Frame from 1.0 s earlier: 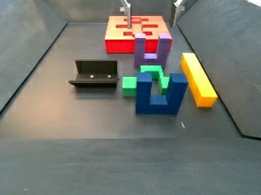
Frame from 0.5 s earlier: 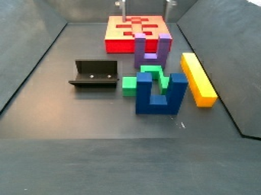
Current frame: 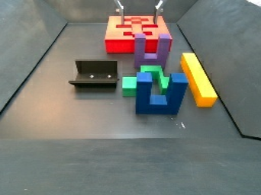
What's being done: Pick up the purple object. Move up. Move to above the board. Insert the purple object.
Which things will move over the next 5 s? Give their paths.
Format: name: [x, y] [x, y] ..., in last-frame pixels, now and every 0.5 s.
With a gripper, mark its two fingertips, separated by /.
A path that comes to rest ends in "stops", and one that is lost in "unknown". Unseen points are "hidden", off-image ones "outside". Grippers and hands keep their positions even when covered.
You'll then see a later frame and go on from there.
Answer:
purple U-shaped block: [152, 51] [152, 51] [152, 51] [152, 51] [154, 50] [154, 50] [155, 50] [156, 45] [159, 21] hidden hidden
gripper: [122, 22]/[152, 22] [122, 28]/[150, 28] [124, 36]/[152, 36] [126, 44]/[153, 44] [134, 44]/[146, 44] [136, 45]/[148, 45] [136, 44]/[148, 44] [135, 45]/[148, 45] [136, 20]/[150, 20] outside outside

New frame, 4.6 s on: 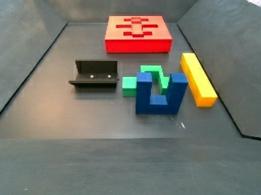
purple U-shaped block: hidden hidden hidden hidden hidden [138, 0] [134, 1] [133, 4] [137, 5] [136, 6] [136, 8]

